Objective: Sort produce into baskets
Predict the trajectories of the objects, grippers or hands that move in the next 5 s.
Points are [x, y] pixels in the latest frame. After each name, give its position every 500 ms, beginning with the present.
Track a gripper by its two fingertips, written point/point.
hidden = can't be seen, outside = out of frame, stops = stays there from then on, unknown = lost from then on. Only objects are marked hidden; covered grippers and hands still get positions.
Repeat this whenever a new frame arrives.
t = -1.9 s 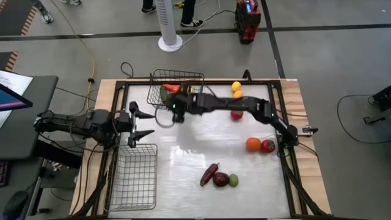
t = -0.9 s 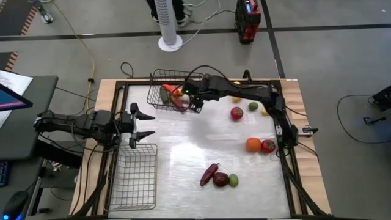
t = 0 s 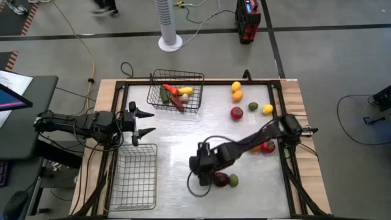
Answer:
robot's left gripper: [154, 116]/[156, 128] [156, 119]/[156, 132] [156, 128]/[154, 141] [156, 124]/[155, 137] [156, 124]/[155, 136] [156, 124]/[155, 136] [156, 124]/[155, 137] [156, 124]/[155, 137] [156, 124]/[155, 137] [155, 120]/[155, 133] [151, 119]/[151, 132]
robot's right gripper: [195, 169]/[195, 156] [188, 177]/[188, 163] [186, 175]/[187, 161] [199, 185]/[195, 172] [207, 184]/[202, 172] [208, 183]/[202, 172] [208, 180]/[202, 169] [211, 175]/[205, 165] [208, 169]/[204, 161] [197, 143]/[194, 135] [180, 99]/[179, 92]

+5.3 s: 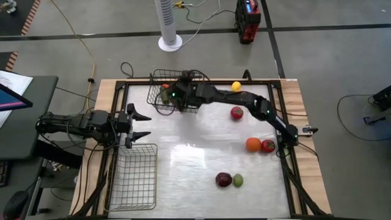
red tomato: [236, 113] [236, 113] [236, 113] [236, 113] hidden [230, 112] [205, 122] [171, 149] [148, 164] [136, 164] [138, 163]
robot's left gripper: [151, 120]/[151, 132] [151, 120]/[151, 133] [152, 122]/[151, 134] [152, 121]/[151, 133] [151, 121]/[151, 133] [151, 121]/[151, 133] [152, 122]/[151, 134] [146, 129]/[141, 142] [139, 125]/[132, 139] [137, 131]/[128, 144] [140, 125]/[134, 139]
robot's right gripper: [180, 89]/[182, 79] [207, 91]/[213, 78] [224, 105]/[233, 95] [232, 114]/[243, 106] [233, 118]/[245, 111] [227, 117]/[237, 110] [201, 125]/[208, 116] [167, 159]/[170, 145] [146, 173]/[148, 157] [143, 170]/[146, 153] [150, 163]/[154, 146]

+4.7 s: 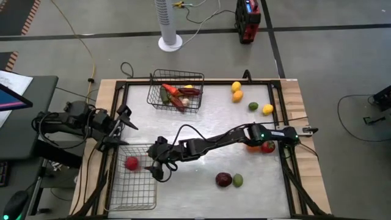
red tomato: [132, 163] [143, 162] [136, 159] stops
robot's left gripper: [138, 129]/[130, 143] [141, 125]/[135, 139] [146, 121]/[143, 134] [150, 120]/[148, 133] [150, 119]/[149, 132] [150, 117]/[149, 130] [150, 119]/[149, 132] stops
robot's right gripper: [143, 168]/[147, 152] [156, 158]/[160, 140] [185, 159]/[190, 143] [210, 184]/[216, 167] [218, 186]/[224, 172] [220, 179]/[225, 166] [217, 173]/[222, 158] [217, 172]/[221, 157] [213, 172]/[221, 157] [219, 173]/[229, 159] [219, 171]/[229, 159]

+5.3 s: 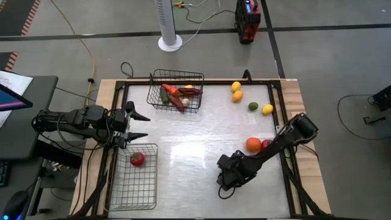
red tomato: [137, 159] [137, 159] [137, 159] [137, 159] [133, 159] [129, 159] stops
dark red apple: hidden hidden hidden [146, 164] [144, 165] [141, 167] [139, 169] [138, 170] stops
robot's left gripper: [150, 121]/[148, 134] [150, 121]/[148, 134] [143, 118]/[140, 132] [135, 115]/[132, 129] [135, 120]/[130, 134] [135, 120]/[130, 134] [135, 121]/[129, 135] [137, 120]/[133, 133] stops
robot's right gripper: [220, 173]/[229, 161] [219, 172]/[227, 161] [179, 169]/[184, 155] [153, 169]/[155, 153] [135, 171]/[137, 155] [137, 171]/[139, 153] [140, 166]/[143, 148] [185, 170]/[190, 153] [221, 183]/[232, 170] [240, 164]/[253, 155] [229, 183]/[242, 176]

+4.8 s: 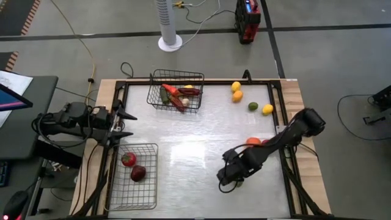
green oval fruit: [238, 180] hidden hidden [192, 172] [173, 170] [149, 166] [149, 161] [150, 158] stops
robot's right gripper: [226, 177]/[238, 170] [234, 187]/[247, 181] [234, 182]/[245, 176] [213, 180]/[222, 173] [168, 171]/[173, 161] [145, 173]/[147, 160] [147, 170]/[149, 155] [156, 165]/[160, 149] [181, 158]/[186, 143] [195, 148]/[200, 136] [210, 136]/[214, 123]

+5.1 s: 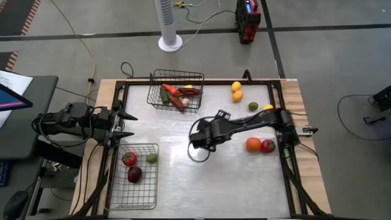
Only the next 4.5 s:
yellow-orange mango: [237, 96] [237, 96] [237, 96] hidden hidden hidden [239, 100] [238, 101] [228, 109] [203, 124]
robot's left gripper: [138, 120]/[135, 133] [144, 114]/[144, 127] [160, 112]/[162, 125] [165, 111]/[167, 124] [165, 110]/[168, 123] [165, 110]/[168, 122] [165, 110]/[168, 123] [165, 110]/[168, 123] [162, 110]/[164, 123] [158, 115]/[157, 128]
robot's right gripper: [213, 132]/[219, 120] [225, 126]/[234, 116] [235, 114]/[244, 105] [238, 102]/[248, 96] [237, 92]/[248, 88] [234, 90]/[247, 87] [231, 99]/[243, 95] [232, 103]/[242, 98] [226, 113]/[234, 108] [199, 131]/[205, 123]

